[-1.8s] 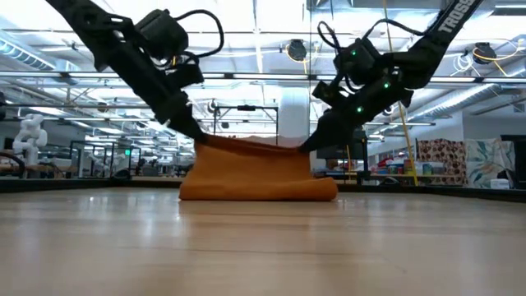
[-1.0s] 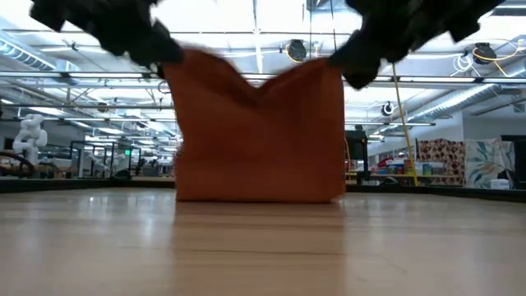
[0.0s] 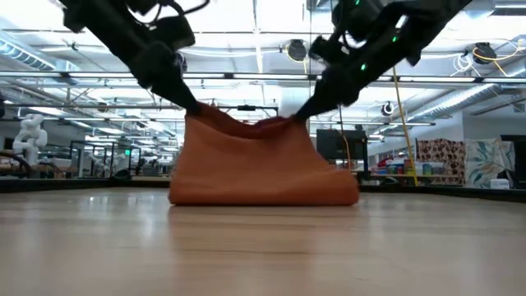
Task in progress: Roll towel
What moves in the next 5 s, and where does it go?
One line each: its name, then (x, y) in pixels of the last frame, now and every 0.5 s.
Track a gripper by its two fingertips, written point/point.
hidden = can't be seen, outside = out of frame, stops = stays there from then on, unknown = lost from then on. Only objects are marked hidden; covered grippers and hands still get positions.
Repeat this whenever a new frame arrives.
orange towel: (260, 165) (267, 156) (254, 152) (242, 149) (244, 158) (249, 170) (251, 174) (251, 174) (245, 176) (243, 177) (242, 181)
robot's left gripper: (201, 111)/(201, 111) (217, 101)/(217, 101) (218, 15)/(218, 14) (226, 61)/(227, 60) (237, 101)/(237, 101) (243, 126)/(243, 126) (246, 132)/(246, 132) (244, 133)/(244, 134) (242, 136)/(242, 137) (241, 140)/(241, 140) (237, 133)/(241, 137)
robot's right gripper: (293, 119)/(293, 119) (295, 86)/(295, 86) (303, 15)/(303, 15) (282, 63)/(282, 63) (296, 104)/(296, 104) (302, 129)/(303, 128) (307, 140)/(307, 140) (310, 142)/(310, 142) stops

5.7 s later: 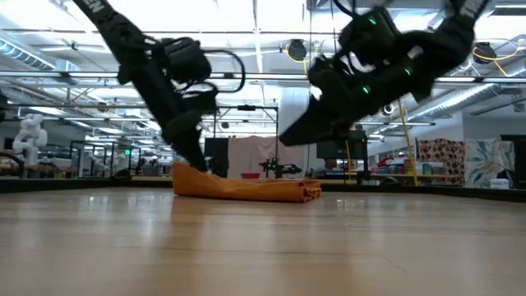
orange towel: (242, 187) (233, 189) (233, 190) (228, 190) (230, 192) (227, 192) (224, 192) (221, 192) stops
robot's left gripper: (205, 169)/(207, 170) (191, 176)/(191, 175) (196, 182)/(196, 183) (200, 170)/(200, 169) (219, 177)/(219, 177) (221, 165)/(221, 164) (215, 190)/(215, 189) (227, 168)/(227, 167) (197, 196)/(197, 195) (207, 160)/(205, 158) (186, 170)/(186, 170)
robot's right gripper: (278, 139)/(282, 143) (278, 201)/(278, 201) (259, 120)/(259, 120) (243, 208)/(243, 208) (248, 124)/(248, 124) (260, 177)/(260, 177) (252, 148)/(252, 148) (236, 183)/(236, 183) (228, 148)/(228, 148) (256, 119)/(256, 119) (250, 183)/(250, 183)

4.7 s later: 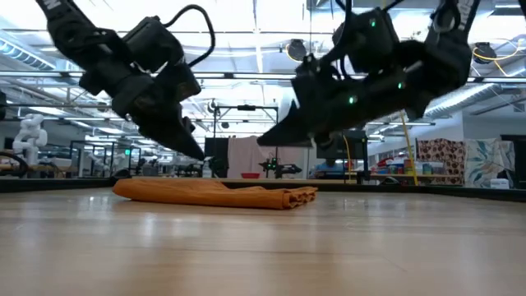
orange towel: (215, 193) (220, 193) (224, 193) (218, 193) (222, 193) (232, 194) (226, 195) (219, 196) stops
robot's left gripper: (203, 159)/(202, 157) (172, 184)/(171, 184) (167, 197)/(166, 197) (200, 146)/(199, 145) (167, 199)/(167, 200) (158, 185)/(157, 185) (167, 144)/(166, 143) (144, 182)/(143, 182) (129, 161)/(127, 161) (113, 131)/(81, 124) (103, 138)/(50, 141)
robot's right gripper: (257, 143)/(257, 143) (251, 198)/(251, 198) (250, 144)/(250, 144) (270, 198)/(270, 198) (253, 201)/(253, 201) (261, 155)/(261, 155) (299, 195)/(299, 195) (290, 206)/(290, 206) (265, 146)/(265, 146) (376, 148)/(370, 146) (393, 179)/(374, 158)

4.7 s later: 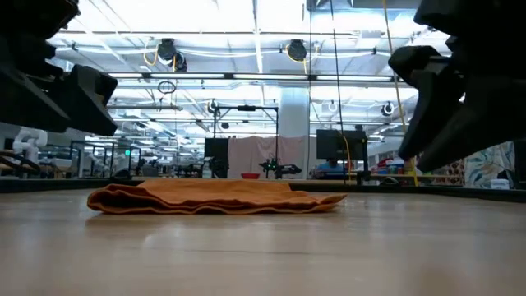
orange towel: (215, 197) (215, 197) (215, 197) (215, 197) (215, 195) (215, 191) (215, 187) (206, 191) (197, 194) (192, 195) (191, 194)
robot's left gripper: (111, 131)/(61, 125) (104, 136)/(49, 143) (100, 149)/(44, 165) (110, 182)/(55, 206) (120, 201)/(94, 216) (103, 204)/(99, 205) (86, 168)/(84, 168) (85, 189)/(84, 189) (85, 205)/(83, 205) stops
robot's right gripper: (417, 167)/(402, 158) (360, 181)/(344, 158) (342, 206)/(325, 182) (336, 213)/(318, 190) (327, 211)/(316, 200) (326, 206)/(325, 206) (310, 168)/(310, 169) (299, 168)/(299, 169) (299, 149)/(294, 149) (247, 202)/(253, 198) (253, 231)/(256, 229)

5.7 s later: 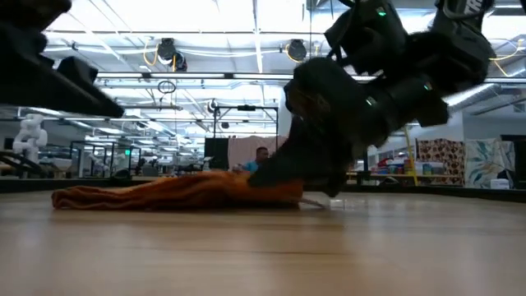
orange towel: (189, 192) (193, 186) (196, 181) (196, 179) (196, 179) (193, 176) (196, 173) (197, 170) (210, 179) (217, 170) (221, 166)
robot's left gripper: (121, 115)/(94, 109) (197, 130)/(191, 138) (221, 164)/(221, 179) (225, 126)/(229, 144) (232, 162)/(235, 174) (243, 158)/(243, 158) (245, 164)/(245, 164) (248, 161)/(248, 161) (214, 168)/(210, 155) (107, 165)/(67, 181) (110, 183)/(81, 205)
robot's right gripper: (251, 185)/(251, 185) (240, 156)/(240, 156) (237, 150)/(237, 151) (237, 151)/(238, 152) (237, 150)/(237, 150) (243, 148)/(243, 155) (266, 150)/(267, 143) (260, 136)/(260, 136) (274, 152)/(274, 152) (268, 126)/(268, 126) (262, 124)/(262, 124)

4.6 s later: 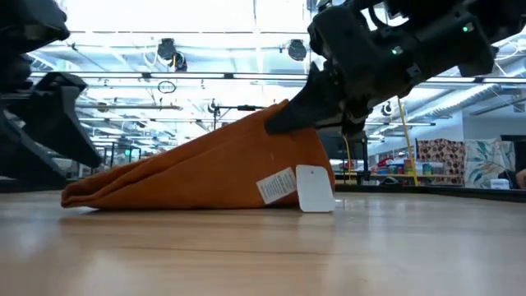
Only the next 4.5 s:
orange towel: (219, 168) (222, 166) (217, 163) (219, 151) (240, 135) (227, 144) (213, 153) (210, 176) (216, 205) (214, 207)
robot's left gripper: (99, 165)/(60, 182) (116, 187)/(90, 211) (109, 185)/(107, 186) (112, 123)/(111, 121) (69, 45)/(65, 40) (79, 195)/(77, 193) (73, 137)/(72, 135) outside (47, 234)/(45, 233) (58, 233)/(57, 232)
robot's right gripper: (268, 129)/(268, 129) (261, 123)/(261, 123) (268, 135)/(268, 135) (356, 154)/(356, 154) (468, 116)/(468, 116) (458, 183)/(458, 183) (339, 128)/(339, 128) (382, 141)/(382, 141) (380, 237)/(380, 237) (361, 174)/(357, 184)

